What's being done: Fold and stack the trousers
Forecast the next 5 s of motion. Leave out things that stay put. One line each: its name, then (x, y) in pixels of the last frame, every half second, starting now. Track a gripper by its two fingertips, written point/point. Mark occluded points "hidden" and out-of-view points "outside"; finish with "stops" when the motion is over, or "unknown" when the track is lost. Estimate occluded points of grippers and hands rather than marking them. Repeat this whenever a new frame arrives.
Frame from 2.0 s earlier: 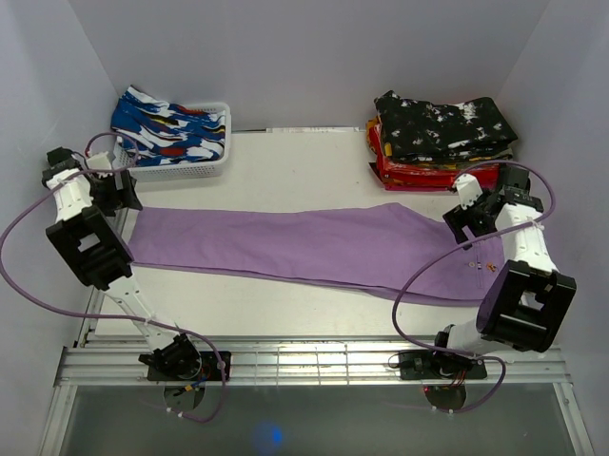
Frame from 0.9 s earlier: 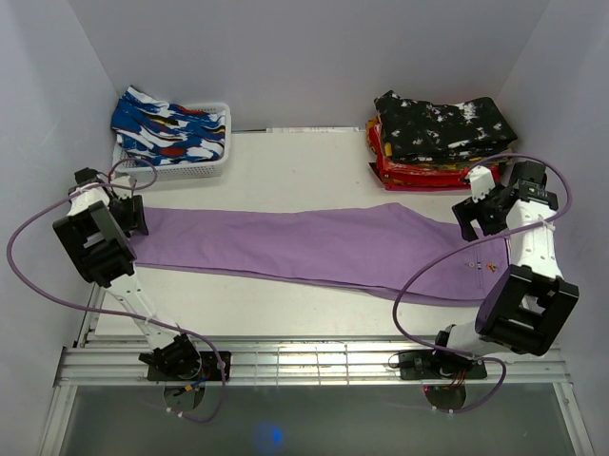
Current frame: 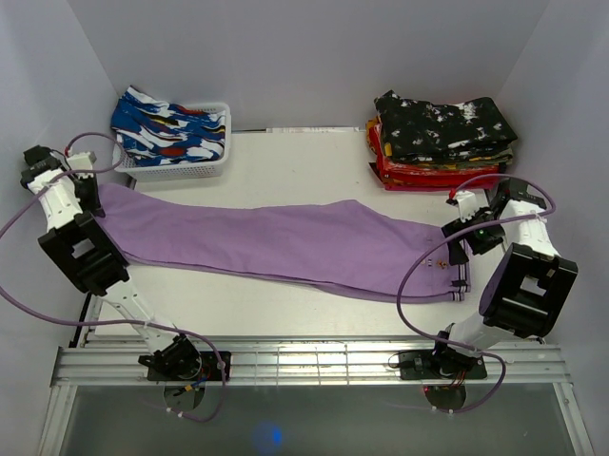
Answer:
purple trousers: (290, 244) (304, 245) (325, 248) (325, 248) (325, 248) (325, 248) (324, 248) (324, 248) (324, 248) (324, 248) (307, 248)
robot's left gripper: (106, 214)/(106, 214) (219, 210)/(219, 210) (276, 225)/(276, 225) (287, 231)/(289, 231) (282, 235)/(306, 238) (193, 223)/(215, 218) (189, 237)/(202, 229) (199, 237)/(206, 231) (189, 240)/(197, 233) (201, 243)/(207, 238) (191, 243)/(191, 243)
robot's right gripper: (451, 263)/(473, 251) (447, 264)/(469, 252) (447, 265)/(468, 253) (446, 266)/(467, 254) (439, 263)/(458, 251) (405, 247)/(419, 238) (437, 258)/(455, 251) (451, 260)/(470, 254) stops

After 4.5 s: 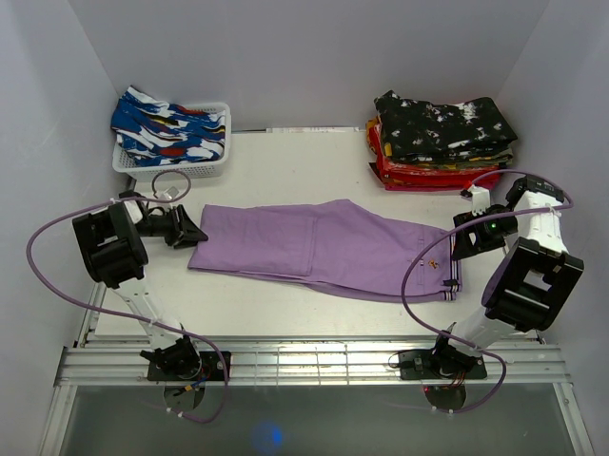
purple trousers: (324, 248) (306, 248) (287, 246) (283, 243) (308, 242) (322, 246) (331, 247) (336, 246) (340, 245) (349, 245) (350, 246)
robot's left gripper: (202, 243)/(208, 238) (189, 243)/(189, 243) (164, 221)/(164, 221) (170, 210)/(170, 210) (248, 188)/(248, 188) (326, 221)/(326, 221) (368, 249)/(368, 249) (387, 249)/(387, 249) (386, 257)/(404, 258) (343, 230)/(366, 237) (318, 238)/(328, 242)
robot's right gripper: (453, 258)/(471, 253) (454, 258)/(473, 253) (428, 252)/(445, 256) (404, 259)/(405, 260) (401, 257)/(401, 258) (397, 255)/(397, 255) (396, 255)/(396, 255) (395, 254)/(396, 255) (395, 254)/(397, 255) (429, 231)/(439, 234) (408, 236)/(414, 236)

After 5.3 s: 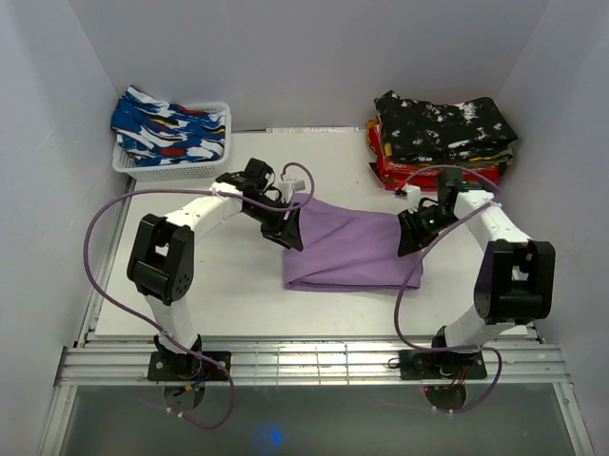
purple trousers: (350, 246) (350, 246) (350, 246) (350, 246) (350, 245) (341, 234) stops
robot's left gripper: (292, 247)/(302, 249) (287, 227)/(302, 225) (285, 220)/(303, 218) (279, 218)/(299, 215) (292, 214)/(297, 213) (282, 191)/(293, 190) (278, 175)/(297, 188) (361, 241)/(365, 271) (378, 254)/(380, 283) (382, 262)/(383, 273) (379, 263)/(379, 264)
robot's right gripper: (397, 254)/(401, 252) (323, 269)/(324, 266) (304, 282)/(305, 277) (307, 284)/(307, 282) (310, 288)/(310, 287) (317, 299)/(318, 282) (368, 236)/(389, 217) (419, 236)/(437, 245) (411, 239)/(425, 254) (409, 243)/(421, 259) (401, 253)/(411, 272)

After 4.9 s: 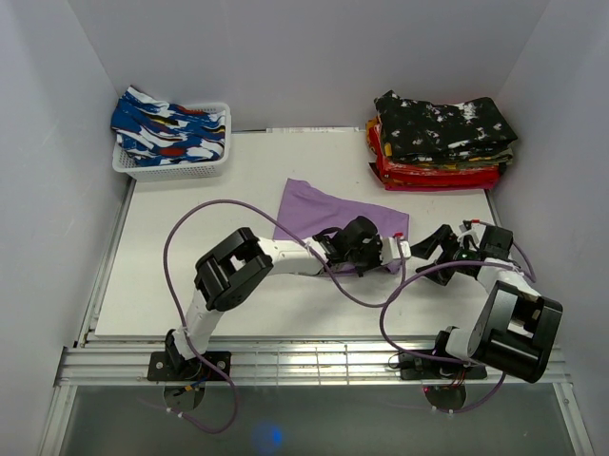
purple trousers: (340, 231) (339, 229) (339, 229) (339, 229) (338, 231) (339, 232) (341, 236) (341, 237) (341, 232) (359, 187) (388, 137)
robot's left gripper: (381, 264)/(381, 265) (378, 265)/(379, 266) (379, 262)/(380, 263) (380, 261)/(380, 262) (380, 256)/(383, 265) (298, 217)/(312, 229) (259, 260)/(274, 255) (274, 269)/(287, 262) (284, 260)/(284, 260) (303, 221)/(303, 221) (345, 157)/(345, 157)
robot's right gripper: (405, 250)/(416, 268) (390, 247)/(399, 265) (385, 243)/(393, 263) (384, 244)/(390, 262) (386, 253)/(387, 256) (388, 253)/(390, 256) (391, 257)/(393, 259) (390, 259)/(393, 261) (388, 251)/(392, 253) (401, 218)/(405, 217) (439, 143)/(445, 141)

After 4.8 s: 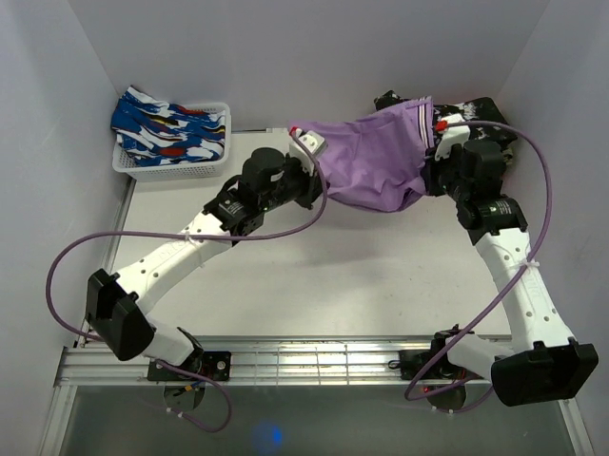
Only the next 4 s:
purple trousers: (371, 157) (418, 106) (441, 93) (441, 101) (439, 111) (444, 117) (450, 122) stops
robot's left gripper: (328, 183)/(328, 183) (378, 140)/(378, 140) (399, 127)/(399, 127) (400, 134)/(400, 134) (396, 143)/(398, 145) (379, 136)/(394, 151) (332, 125)/(355, 142) (266, 170)/(292, 176) (227, 237)/(253, 248)
robot's right gripper: (423, 171)/(428, 169) (481, 113)/(486, 112) (519, 96)/(525, 95) (509, 106)/(515, 105) (502, 116)/(506, 114) (503, 114)/(535, 107) (502, 122)/(537, 117) (448, 159)/(483, 144) (419, 261)/(445, 245)

